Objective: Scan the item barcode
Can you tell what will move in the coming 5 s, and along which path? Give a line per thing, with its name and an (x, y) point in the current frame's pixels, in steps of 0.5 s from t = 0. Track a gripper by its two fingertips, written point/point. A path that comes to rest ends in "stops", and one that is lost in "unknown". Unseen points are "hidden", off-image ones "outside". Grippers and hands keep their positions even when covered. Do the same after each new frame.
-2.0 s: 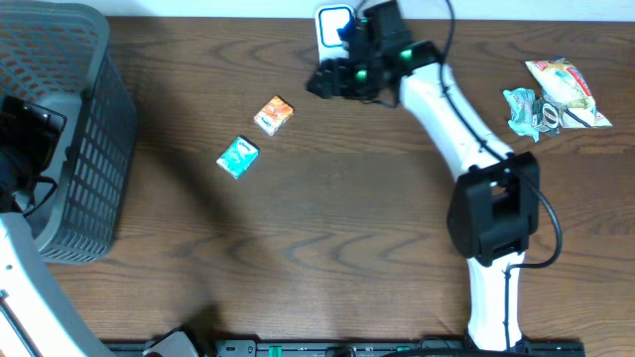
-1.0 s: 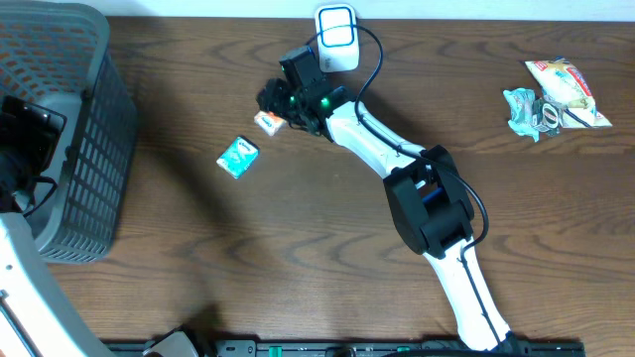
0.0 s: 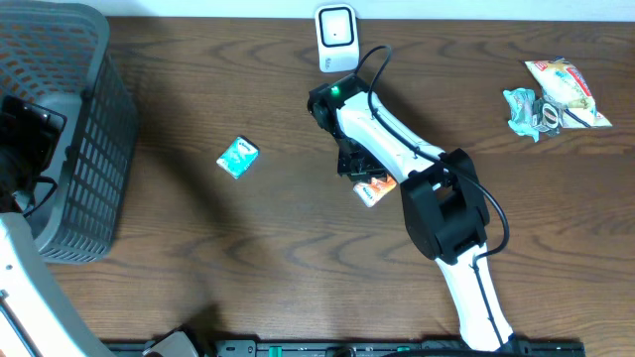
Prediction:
orange tissue pack: (375, 187) (375, 186) (375, 186) (375, 186) (369, 188) (360, 190) (350, 193) (335, 202) (331, 208) (346, 209) (349, 209)
robot's right gripper: (374, 181)/(385, 180) (369, 145)/(422, 145) (366, 172)/(416, 171) (350, 180)/(381, 185) (355, 179)/(383, 190) (371, 190)/(374, 191) (357, 191)/(357, 191) (336, 196)/(336, 196) (340, 214)/(340, 214) (379, 210)/(390, 217) (367, 212)/(384, 219)

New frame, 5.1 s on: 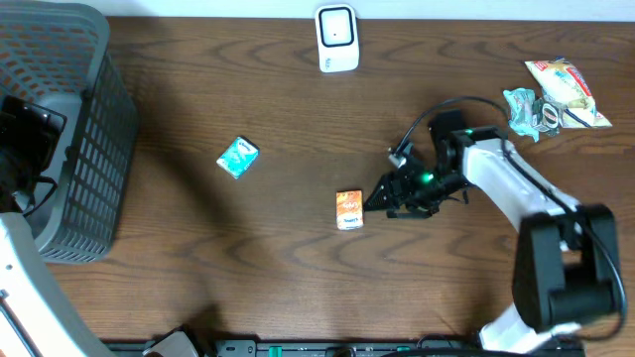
robot's right gripper: (366, 208)/(387, 214) (356, 204)/(393, 211) (346, 197)/(384, 201) (354, 194)/(396, 198) (355, 193)/(391, 195) (357, 203)/(383, 205) (353, 201)/(378, 204) (351, 209)/(375, 212) (351, 208)/(374, 211) (348, 212)/(367, 215) (345, 212)/(354, 214)

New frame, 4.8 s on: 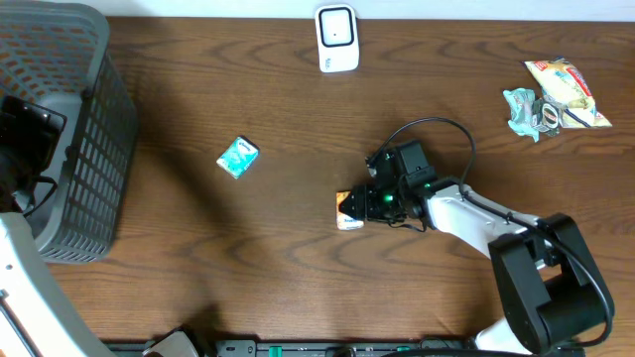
orange tissue pack: (349, 209) (356, 212) (353, 211) (349, 198) (362, 182) (366, 178) stops
robot's right gripper: (342, 209)/(358, 212) (349, 215)/(356, 217) (352, 214)/(352, 214) (350, 191)/(350, 191) (364, 180)/(364, 180) (367, 178)/(367, 178) stops

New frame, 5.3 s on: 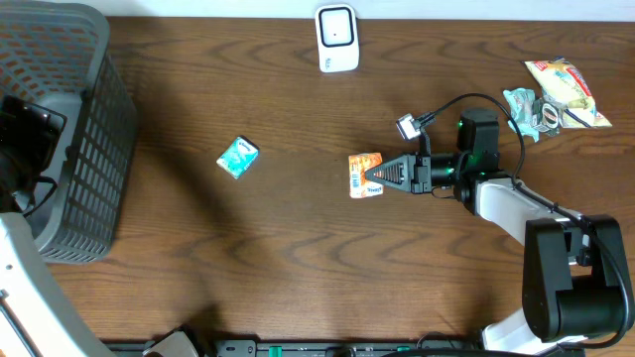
orange tissue pack: (366, 176) (366, 176) (366, 176) (366, 138) (365, 101) (365, 63) hidden hidden hidden hidden hidden
robot's right gripper: (367, 175)/(367, 175) (367, 175)/(367, 175) (367, 174)/(367, 174) (348, 169)/(348, 169) (366, 124)/(366, 124) (366, 61)/(366, 61) outside (348, 19)/(348, 19) (346, 19)/(346, 19) (363, 36)/(363, 36) (503, 62)/(503, 62)

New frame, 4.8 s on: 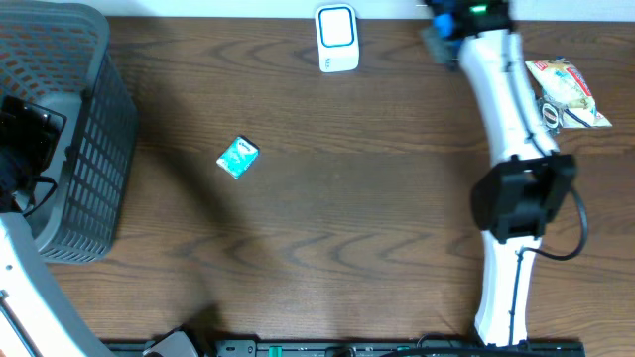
orange tissue pack: hidden (518, 97) (464, 117) stops
teal tissue pack: (238, 157) (238, 157) (238, 157) (238, 157) (238, 157) (238, 157) (238, 157) (238, 157) hidden (259, 157) (259, 157)
robot's right gripper: (457, 40)/(457, 40) (520, 88)/(522, 88) (508, 95)/(548, 89) (424, 80)/(470, 70) (337, 97)/(374, 92) (268, 120)/(308, 112) (257, 130)/(284, 124) (227, 142)/(243, 138) (232, 171)/(244, 167) (289, 192)/(296, 190) (290, 165)/(317, 158)

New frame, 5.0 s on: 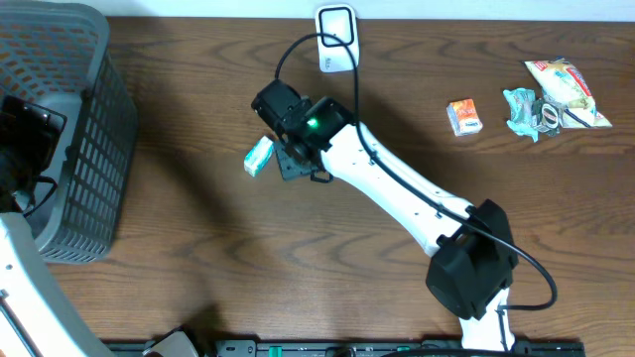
teal tissue pack: (259, 157) (259, 157) (259, 157) (268, 160) (270, 161) (270, 161) (273, 161) (277, 161) stops
robot's right gripper: (290, 165)/(317, 158) (255, 140)/(289, 133) (253, 158)/(275, 153) (314, 184)/(333, 178) (301, 160)/(325, 154) (265, 130)/(285, 126) (277, 158)/(292, 156) (305, 184)/(312, 183) (327, 202)/(333, 200) (312, 183)/(324, 181) (287, 149)/(300, 149)

